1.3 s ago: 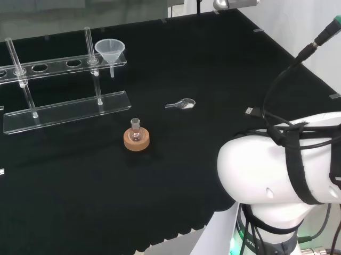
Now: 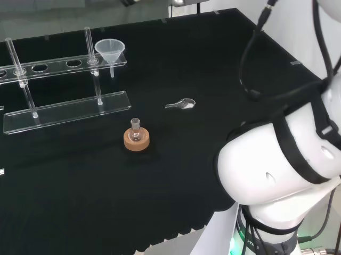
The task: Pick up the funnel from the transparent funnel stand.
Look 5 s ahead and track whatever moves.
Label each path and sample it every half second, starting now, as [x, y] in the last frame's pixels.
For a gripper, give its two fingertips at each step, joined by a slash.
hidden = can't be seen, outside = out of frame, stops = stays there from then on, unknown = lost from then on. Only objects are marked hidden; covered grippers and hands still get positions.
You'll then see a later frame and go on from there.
robot gripper: [125, 3]/[131, 0] [115, 11]/[121, 0] [104, 19]/[112, 0] [94, 27]/[102, 0] [91, 39]/[99, 8] [89, 50]/[97, 16] [94, 56]/[101, 23] [98, 59]/[104, 27] [102, 58]/[108, 27] [106, 57]/[112, 27] [107, 57]/[113, 28]

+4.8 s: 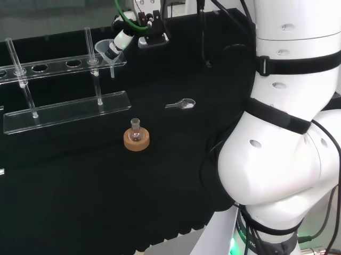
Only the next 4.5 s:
translucent plastic funnel: [110, 54] [110, 54] [110, 54] [110, 55] [111, 57] [110, 54] [109, 48] [105, 33] [100, 18] [101, 15]
robot gripper: [108, 56]/[114, 27] [106, 59]/[111, 31] [104, 61]/[108, 35] [103, 61]/[107, 39] [105, 63]/[108, 42] [106, 60]/[109, 40] [106, 55]/[109, 35] [102, 43]/[106, 23] [98, 31]/[102, 11] [99, 30]/[103, 8]

